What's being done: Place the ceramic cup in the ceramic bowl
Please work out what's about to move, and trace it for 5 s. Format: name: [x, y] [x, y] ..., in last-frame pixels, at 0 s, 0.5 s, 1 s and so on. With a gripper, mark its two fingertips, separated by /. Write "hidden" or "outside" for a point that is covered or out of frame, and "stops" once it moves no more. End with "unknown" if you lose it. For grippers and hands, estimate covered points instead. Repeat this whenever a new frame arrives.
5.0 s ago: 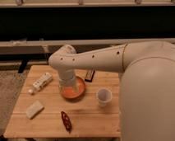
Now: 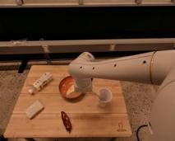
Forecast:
robot's right gripper: [70, 96]/[96, 95] [70, 97]/[96, 96] [71, 98]/[97, 97] [72, 98]/[97, 97] [72, 98]/[98, 98] [73, 98]/[99, 98] [74, 98]/[99, 98] [75, 98]/[100, 99] [76, 98]/[101, 99] [76, 98]/[101, 99] [79, 94]/[104, 95]

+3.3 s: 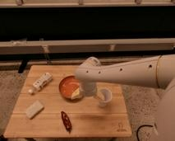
white cup: [104, 97] [104, 97] [104, 97] [104, 97] [104, 97] [104, 97] [104, 97] [99, 99] [99, 97] [99, 95] [98, 91]
robot's right gripper: [75, 98]/[100, 99] [75, 98]/[101, 99] [76, 98]/[101, 99] [77, 97]/[102, 98] [80, 93]/[104, 93] [79, 95]/[103, 95] [82, 96]/[100, 96] [88, 97]/[95, 97] [91, 95]/[92, 95] [91, 93]/[92, 93] [91, 89]/[92, 89]

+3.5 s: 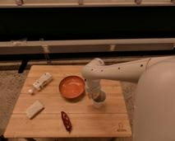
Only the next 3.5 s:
white cup: [99, 99] [99, 97] [99, 95] [98, 91] [93, 86] [86, 83] [80, 81] [78, 82]
robot's right gripper: [88, 97]/[95, 97] [91, 95]/[92, 95] [91, 93]/[92, 93] [91, 89]/[92, 89] [84, 86]/[86, 85] [78, 82]/[79, 81] [72, 82]/[73, 81] [67, 85]/[76, 81]

